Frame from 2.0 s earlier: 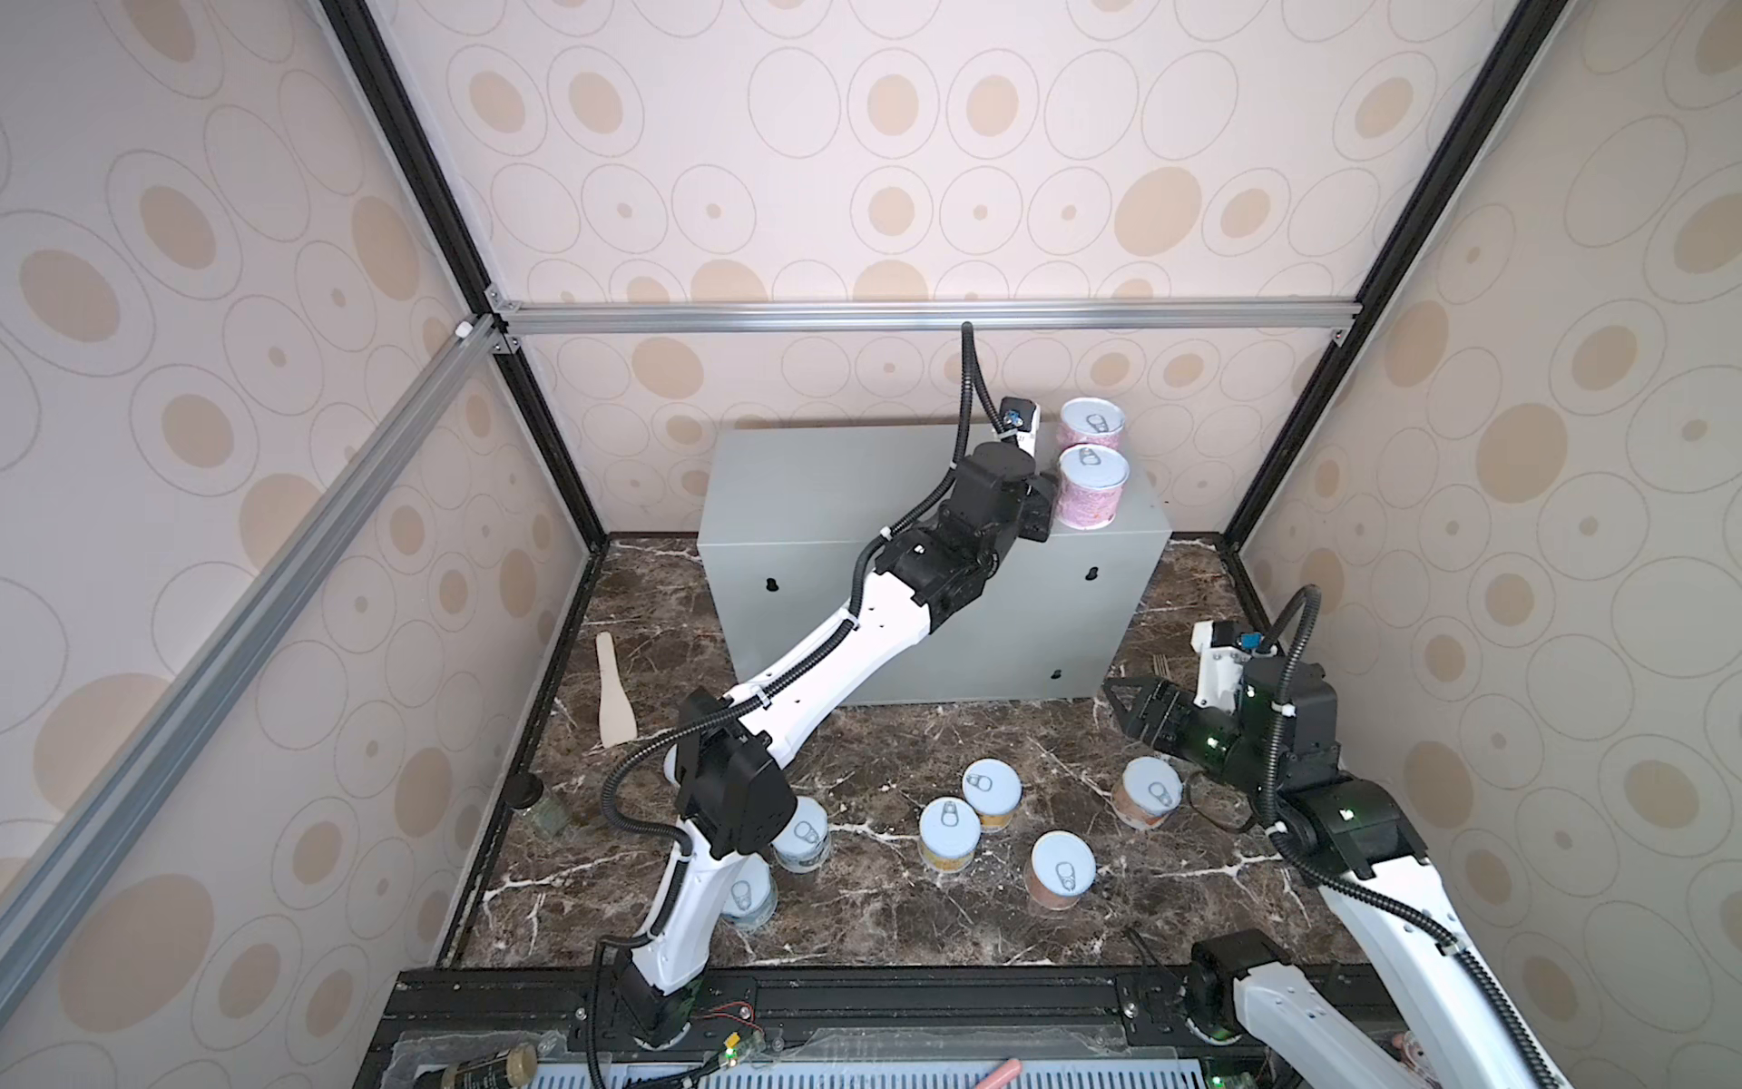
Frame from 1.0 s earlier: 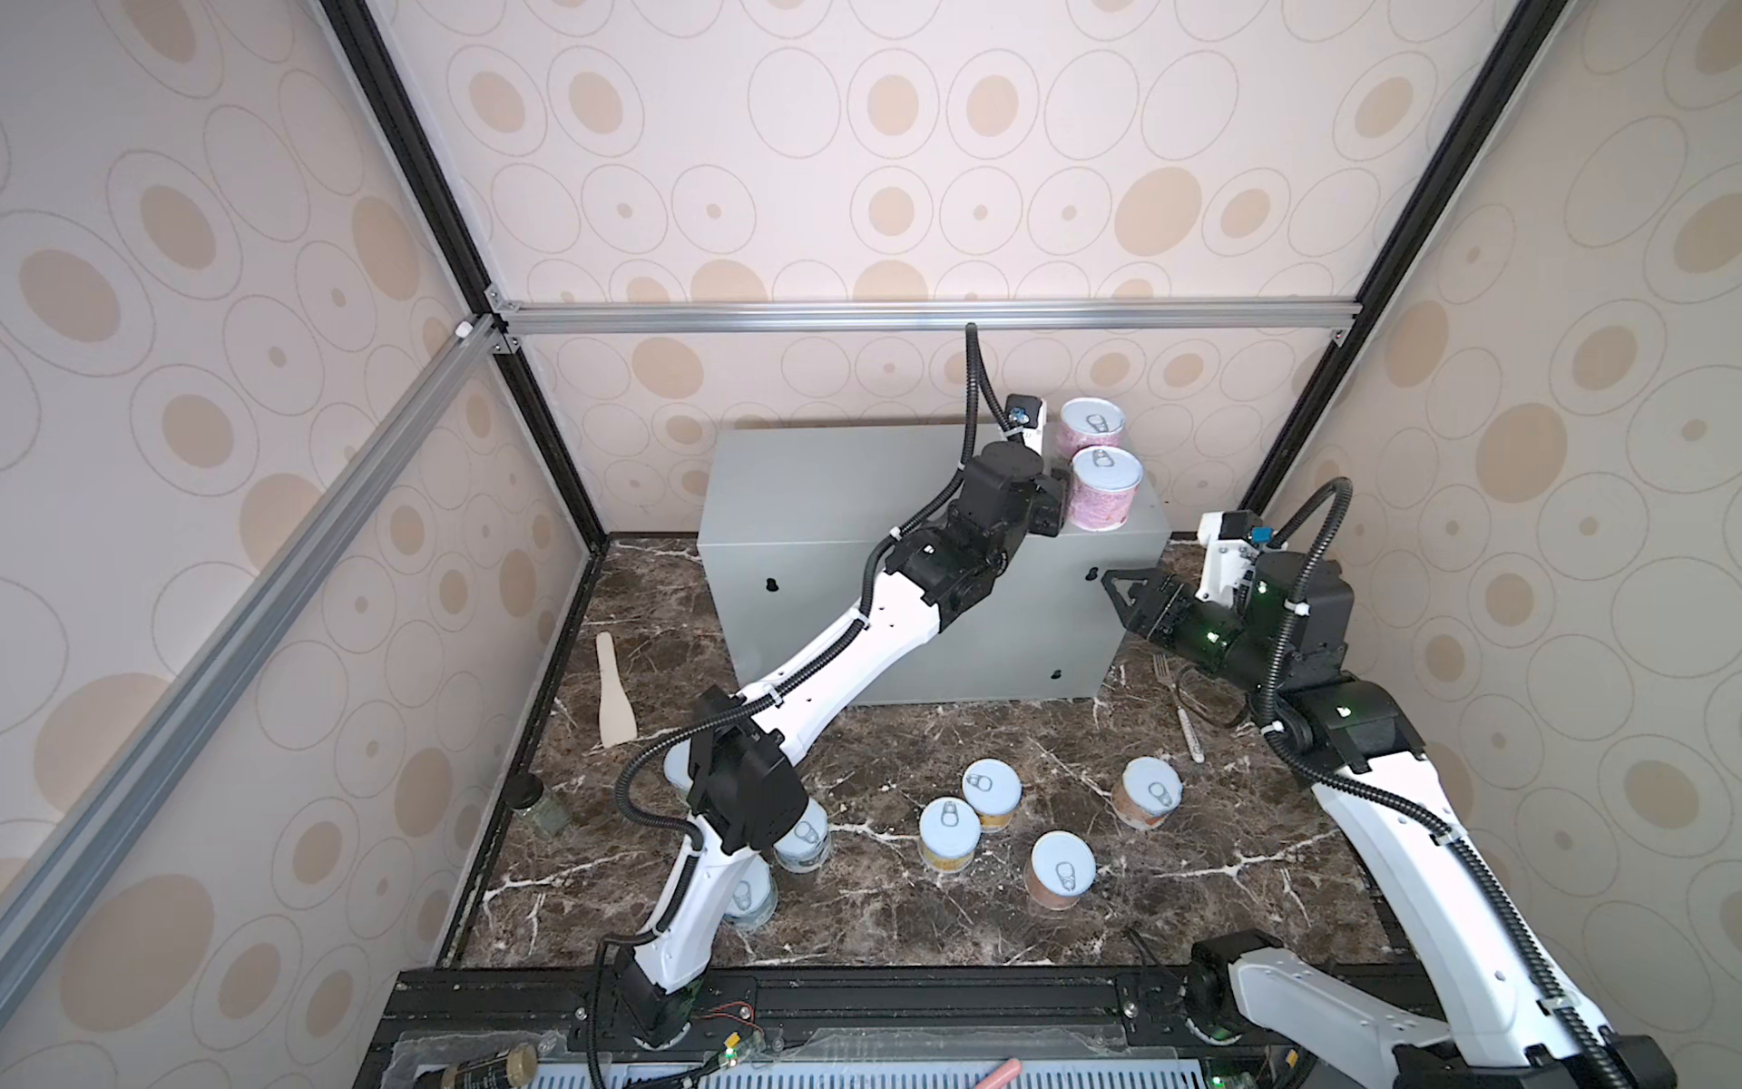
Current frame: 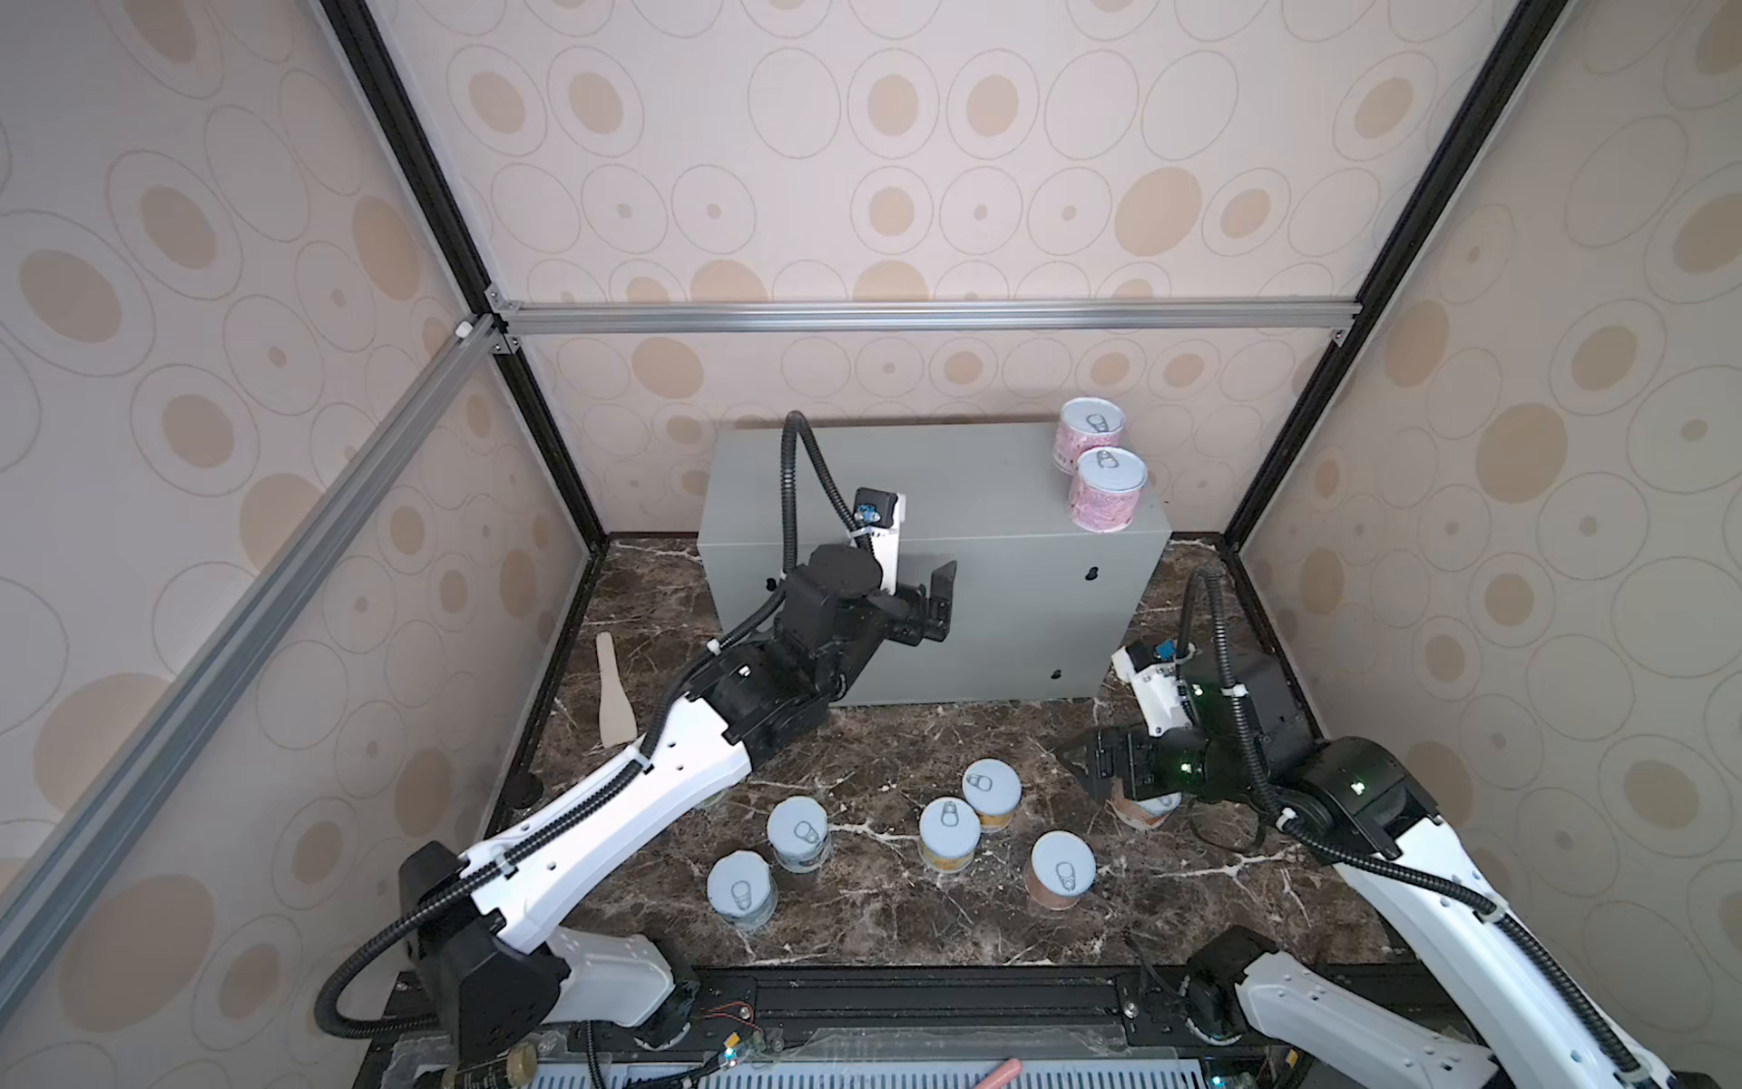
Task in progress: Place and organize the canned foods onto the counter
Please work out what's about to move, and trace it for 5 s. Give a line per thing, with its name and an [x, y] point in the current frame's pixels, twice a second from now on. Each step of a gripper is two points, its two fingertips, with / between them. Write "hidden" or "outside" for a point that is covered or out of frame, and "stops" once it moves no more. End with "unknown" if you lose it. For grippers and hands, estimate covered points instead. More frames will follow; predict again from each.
orange can: [1059, 871] [1059, 871] hidden [1059, 871] hidden hidden hidden [1013, 811] [1015, 811] [1025, 806] [1036, 780]
robot's left gripper: [869, 546]/[952, 566] [825, 635]/[903, 656] [812, 710]/[884, 730] [811, 718]/[881, 734] [817, 710]/[886, 722] [818, 706]/[888, 717] [815, 709]/[885, 719] [812, 710]/[882, 720] [812, 711]/[882, 720] [812, 714]/[881, 724] [832, 719]/[899, 734]
robot's right gripper: [1055, 752]/[1117, 739] [1027, 828]/[1093, 804] [1025, 868]/[1091, 845] [1021, 880]/[1085, 861] [1013, 873]/[1069, 859] [1010, 856]/[1061, 843] [983, 814]/[1034, 801] [977, 819]/[1036, 800] [979, 823]/[1031, 805] [990, 816]/[1036, 801] [999, 796]/[1048, 779]

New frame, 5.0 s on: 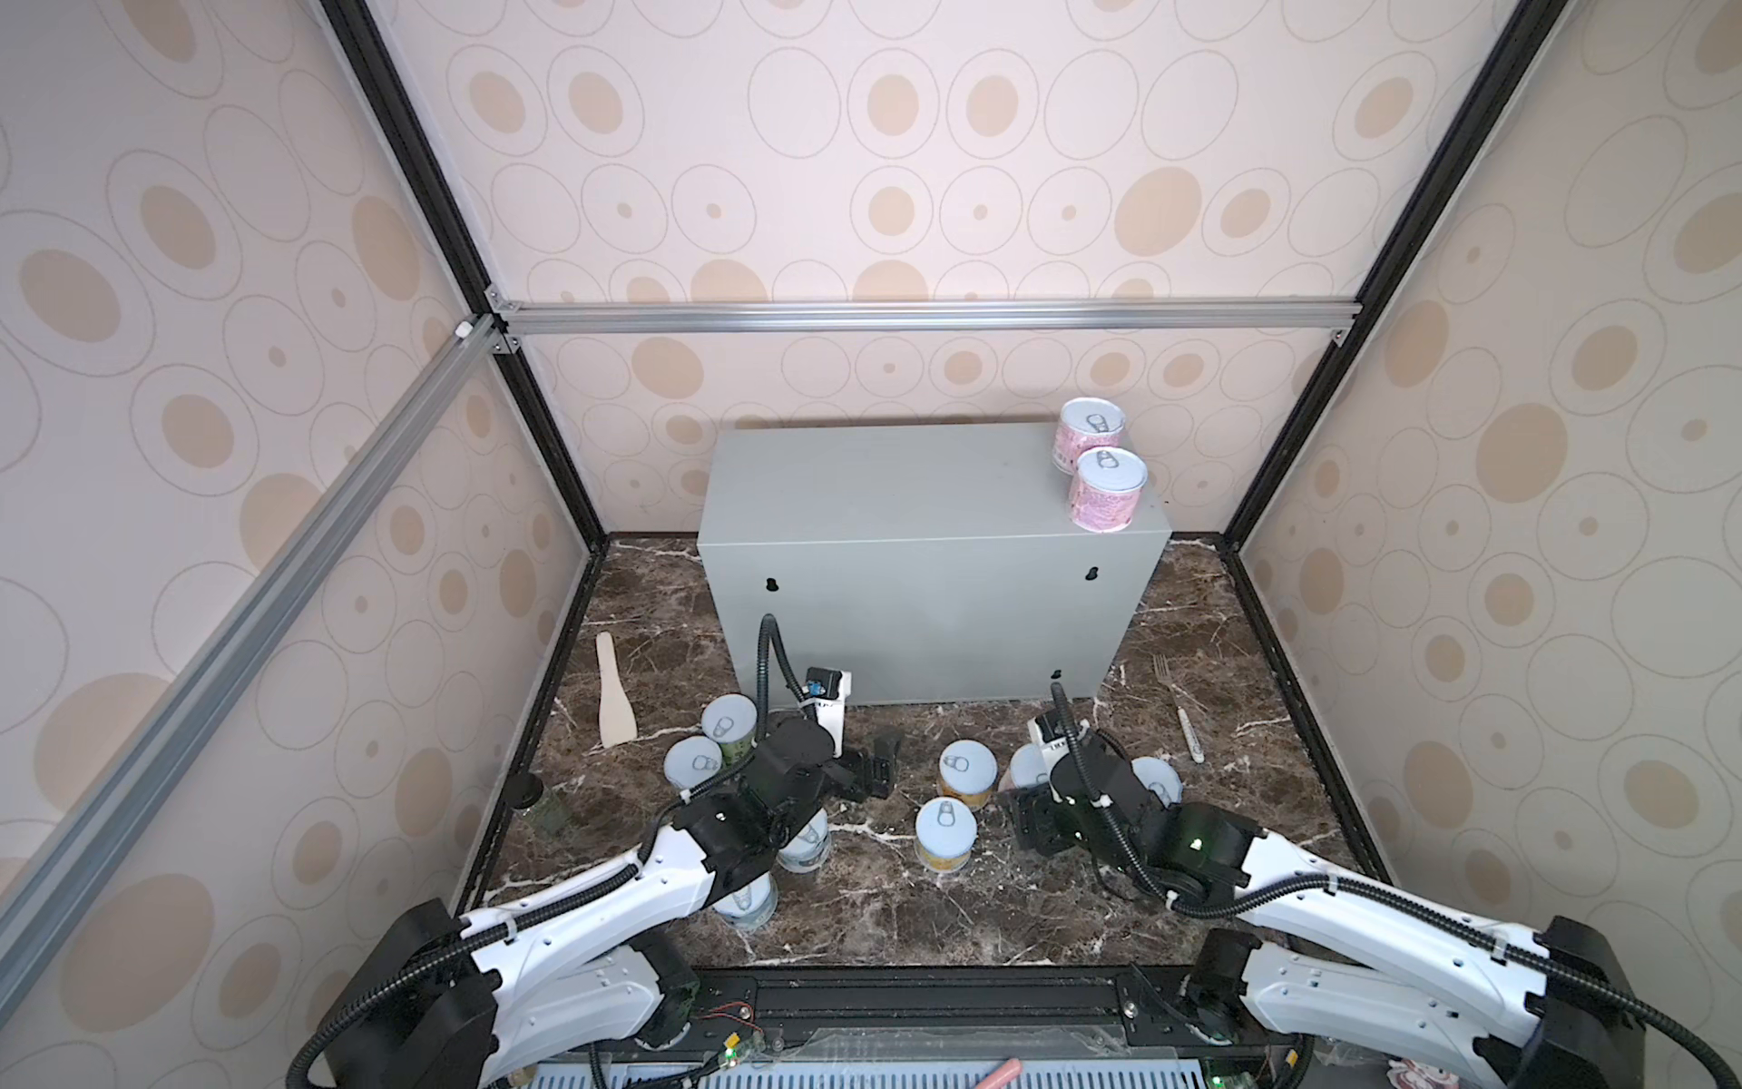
orange can: [1037, 779] [1038, 718] [1031, 635] [1010, 541] [998, 504] [1001, 489] [1021, 480] stops
robot's left gripper: [834, 719]/[901, 734] [823, 710]/[892, 726] [802, 707]/[875, 724] [797, 718]/[869, 736] [805, 732]/[874, 753] [802, 734]/[871, 754] [804, 733]/[872, 752] [803, 734]/[872, 752] stops
robot's right gripper: [999, 794]/[1048, 777] [1002, 745]/[1055, 723] [994, 661]/[1054, 641] [969, 571]/[1036, 552] [956, 522]/[1021, 509] [958, 502]/[1019, 493] [983, 487]/[1042, 482] [996, 479]/[1055, 475] [979, 476]/[1049, 471] [976, 468]/[1053, 460] [1000, 474]/[1043, 468]

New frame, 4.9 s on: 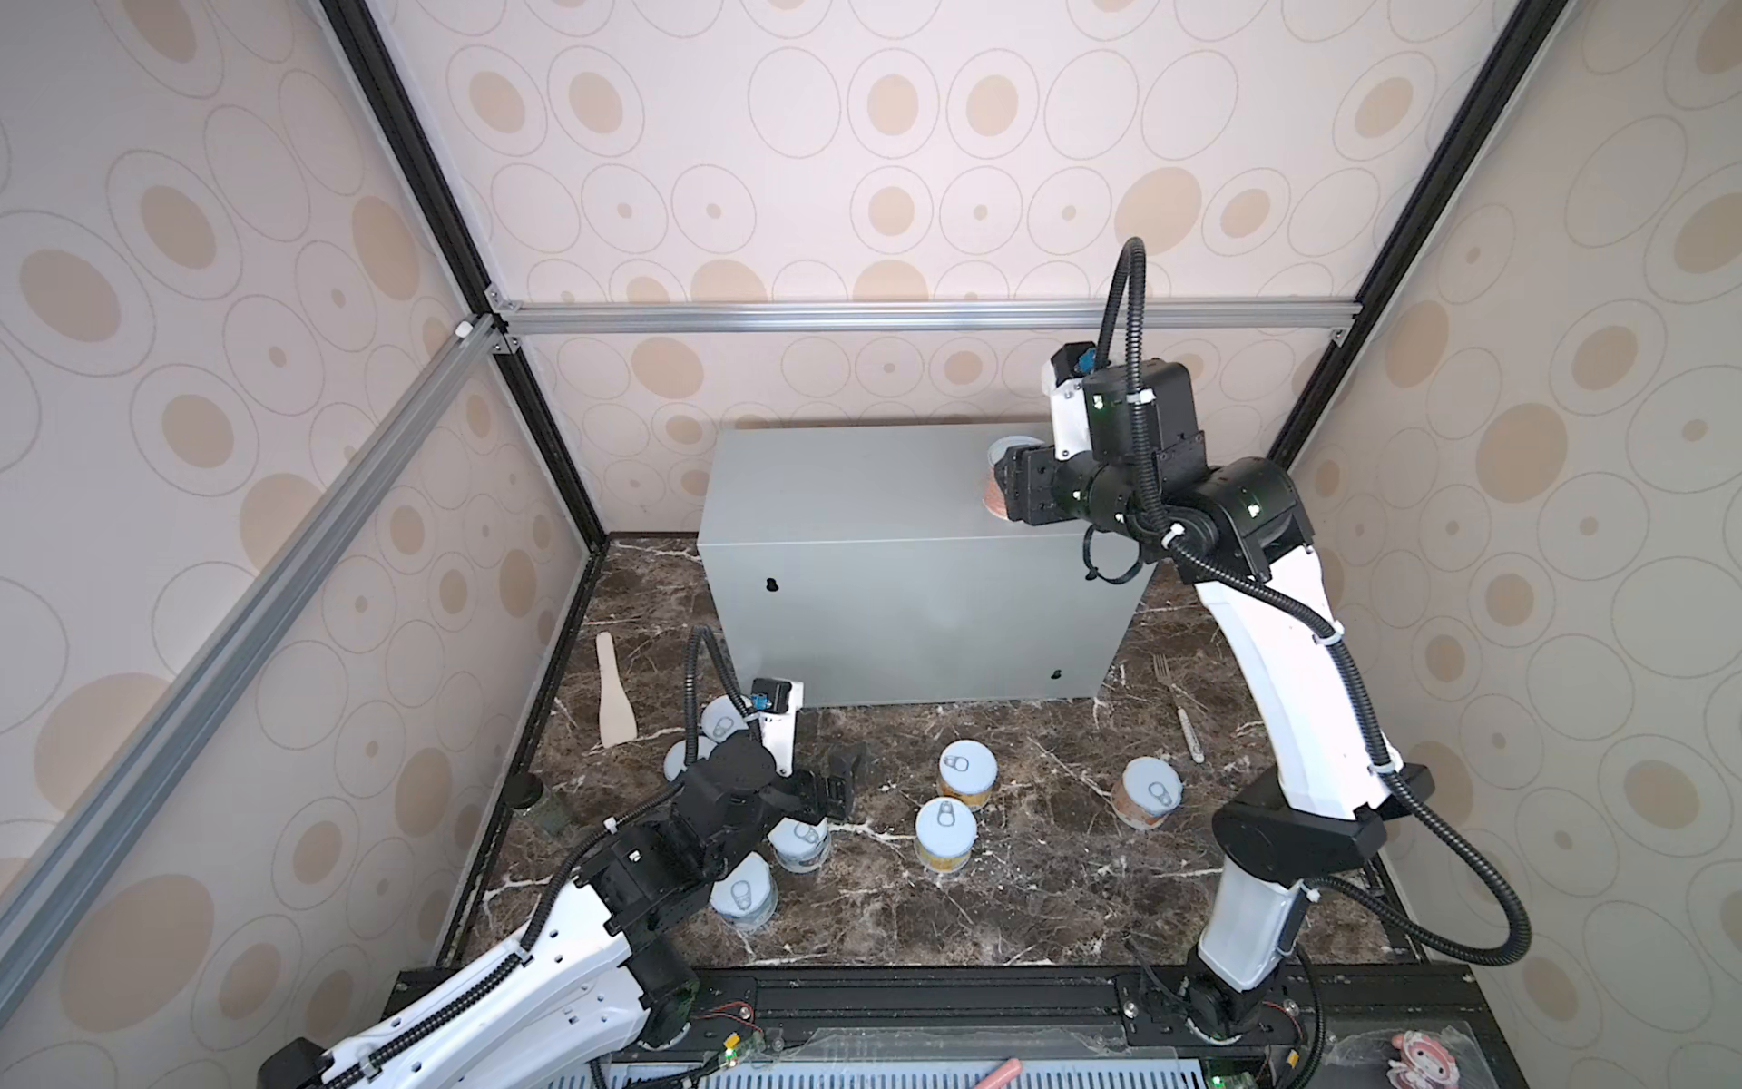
robot's left gripper: [792, 731]/[862, 747] [788, 734]/[858, 749] [788, 736]/[859, 751] [794, 740]/[864, 756] [797, 741]/[866, 757] [799, 741]/[868, 758] [787, 736]/[858, 752] [796, 746]/[865, 763] [837, 761]/[903, 781] [852, 774]/[917, 794] [860, 771]/[924, 790]
robot's right gripper: [996, 465]/[1052, 457] [986, 497]/[1022, 493] [979, 491]/[1013, 489] [987, 484]/[1022, 482] [993, 475]/[1027, 475] [986, 470]/[1028, 471] [998, 470]/[1068, 468] [1058, 541]/[1136, 532] [1101, 658]/[1183, 649] [1112, 724]/[1193, 727] [1117, 739]/[1194, 752]

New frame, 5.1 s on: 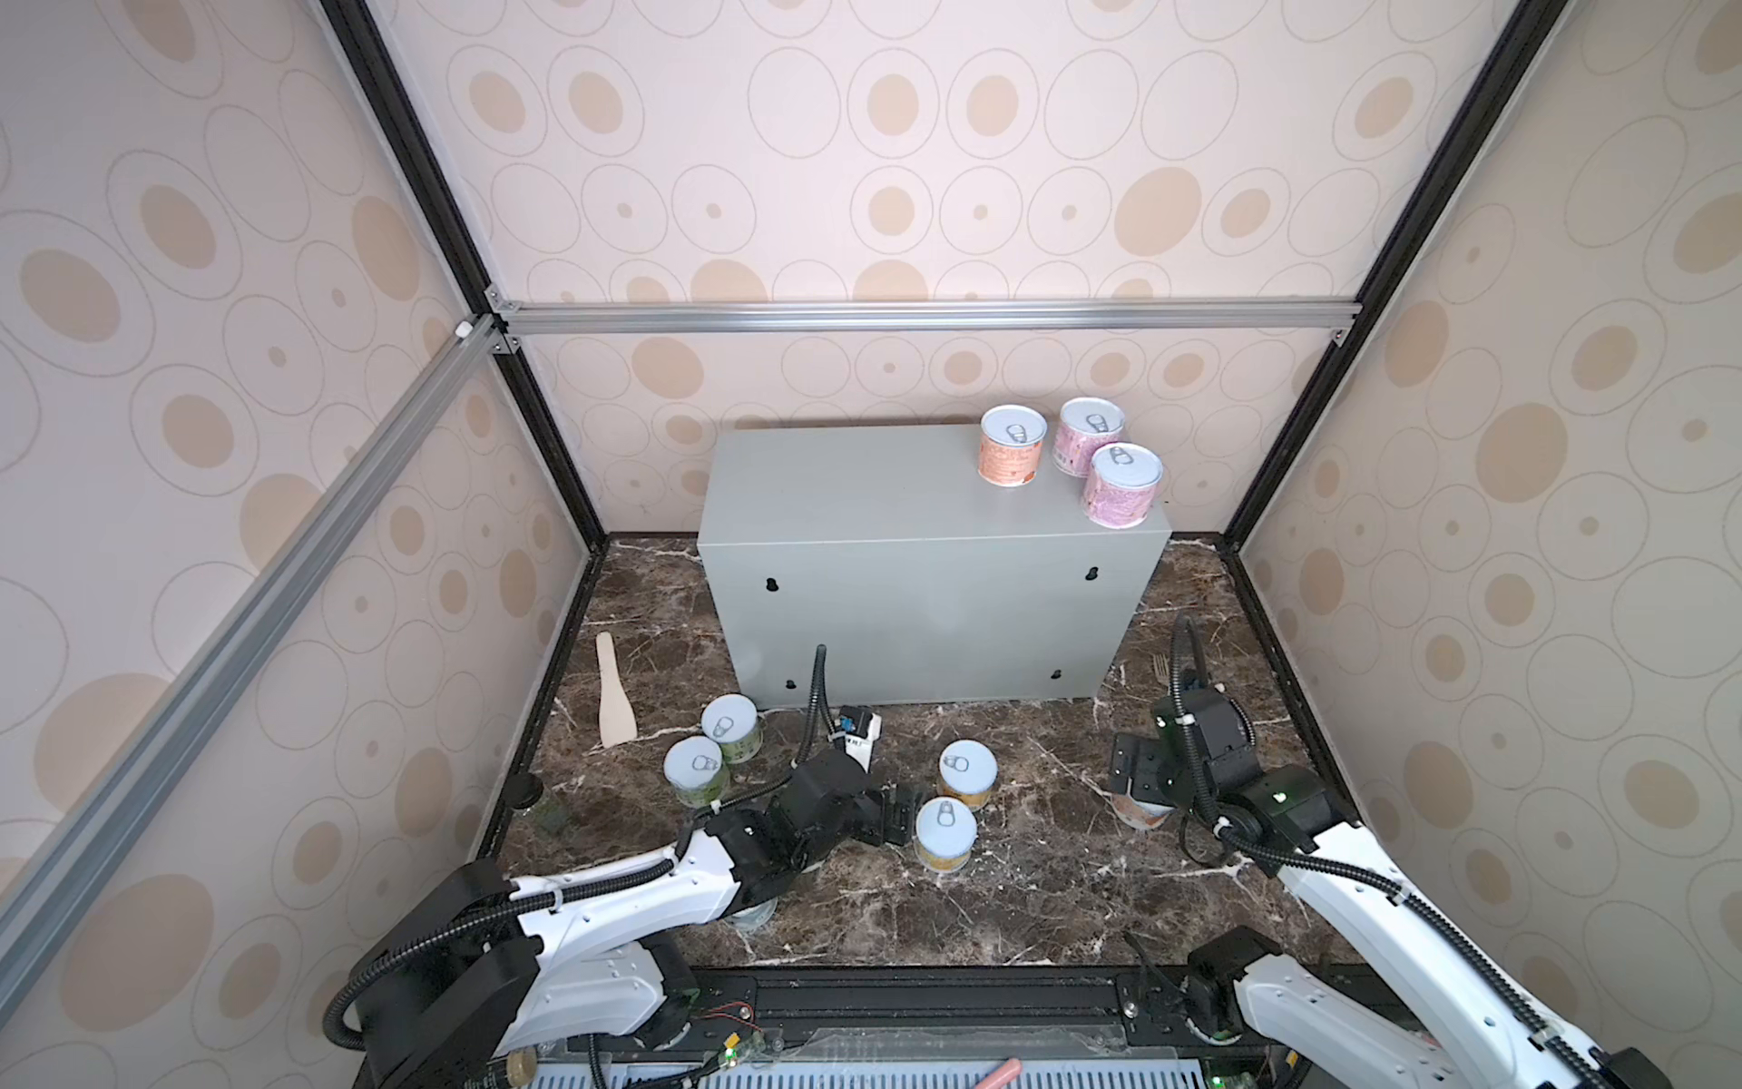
orange can: [1146, 792] [1146, 792] [1139, 789] [1131, 787] [1127, 787] [1115, 790] [1080, 779] [1064, 726] [1058, 648] [1042, 565] [1042, 517]
robot's left gripper: [859, 772]/[924, 791] [865, 777]/[928, 796] [865, 776]/[929, 795] [860, 775]/[923, 794] [848, 766]/[913, 784] [829, 763]/[896, 780] [809, 751]/[879, 769] [797, 738]/[870, 760] [783, 717]/[860, 743] [775, 688]/[856, 716] [790, 681]/[870, 712]
robot's right gripper: [1119, 749]/[1195, 764] [1114, 767]/[1185, 789] [1107, 770]/[1176, 796] [1110, 771]/[1160, 788] [1102, 770]/[1152, 786] [1092, 777]/[1143, 787] [1052, 780]/[1105, 775] [1031, 737]/[1087, 721] [1027, 659]/[1088, 637] [1006, 578]/[1071, 554] [1009, 525]/[1072, 509]

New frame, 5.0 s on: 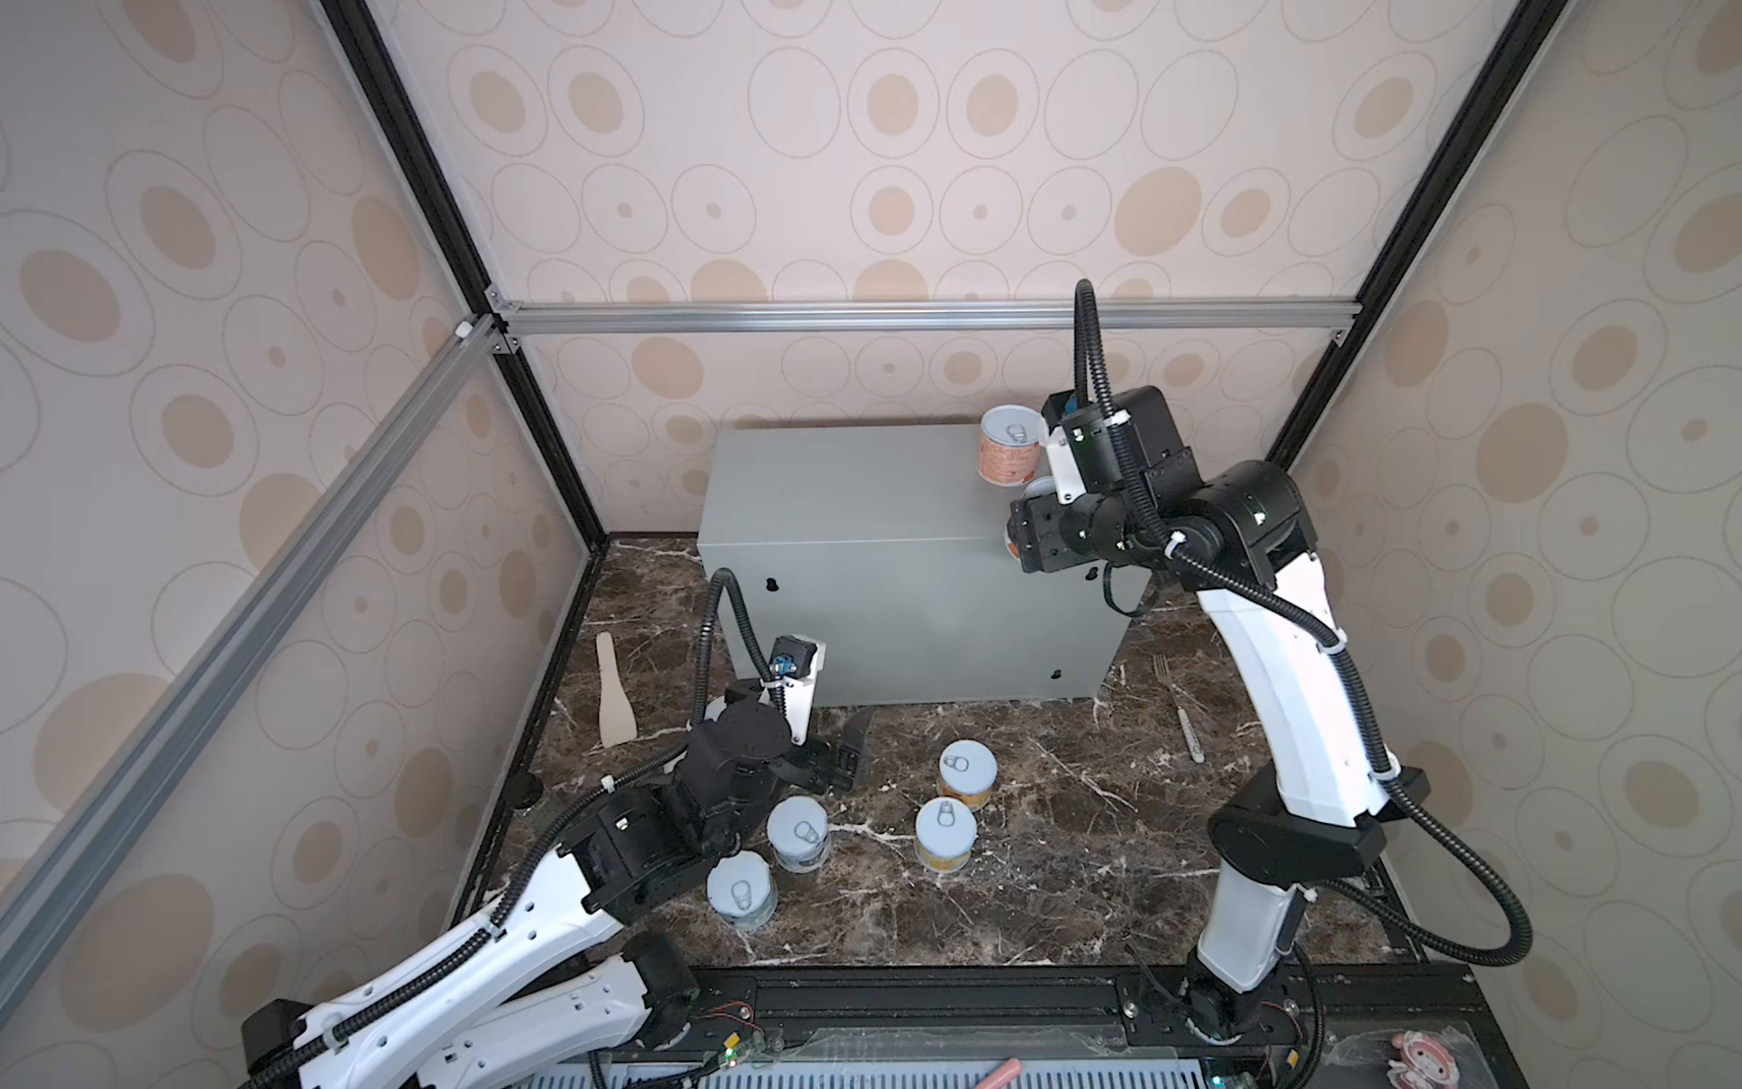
robot's left gripper: [790, 681]/[870, 712] [803, 691]/[880, 724] [811, 693]/[887, 728] [814, 693]/[888, 726] [812, 686]/[888, 719] [839, 623]/[898, 647] [849, 517]/[898, 529] [901, 469]/[945, 478] [923, 448]/[967, 455] [941, 448]/[985, 454] [962, 445]/[1006, 450]
robot's right gripper: [1009, 525]/[1072, 509] [1000, 511]/[1060, 497] [998, 487]/[1057, 475] [993, 471]/[1060, 459] [990, 464]/[1065, 451] [1048, 446]/[1134, 434] [1106, 543]/[1194, 534] [1138, 618]/[1227, 613] [1143, 636]/[1232, 632] [1151, 641]/[1243, 637] [1152, 643]/[1245, 639]

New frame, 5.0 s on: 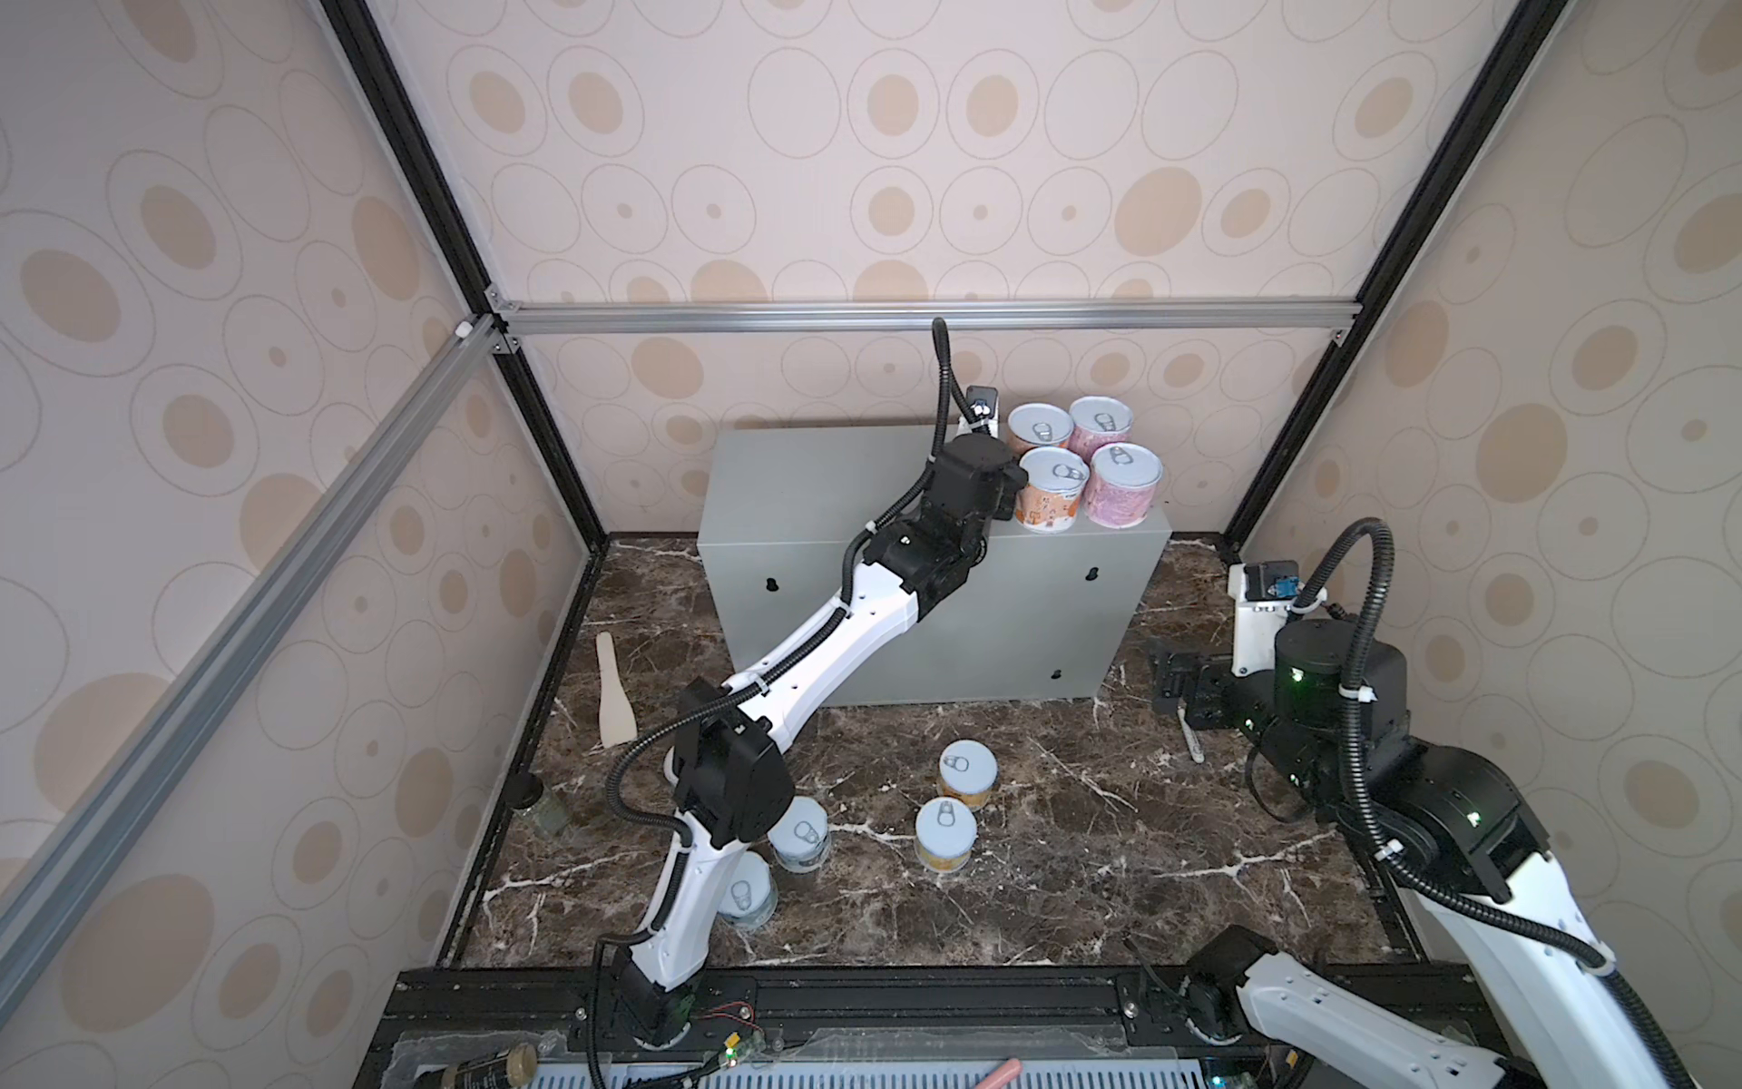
robot's left gripper: [962, 445]/[1006, 450] [957, 445]/[1008, 451] [914, 413]/[993, 419] [832, 478]/[922, 488] [754, 606]/[841, 614] [749, 687]/[829, 694] [748, 709]/[826, 715] stops
robot's right gripper: [1152, 643]/[1245, 639] [1151, 652]/[1244, 647] [1148, 683]/[1238, 673] [1086, 747]/[1164, 726] [988, 803]/[1056, 772] [920, 856]/[981, 817] [912, 874]/[970, 837] [908, 869]/[962, 832] [890, 855]/[939, 822] stops

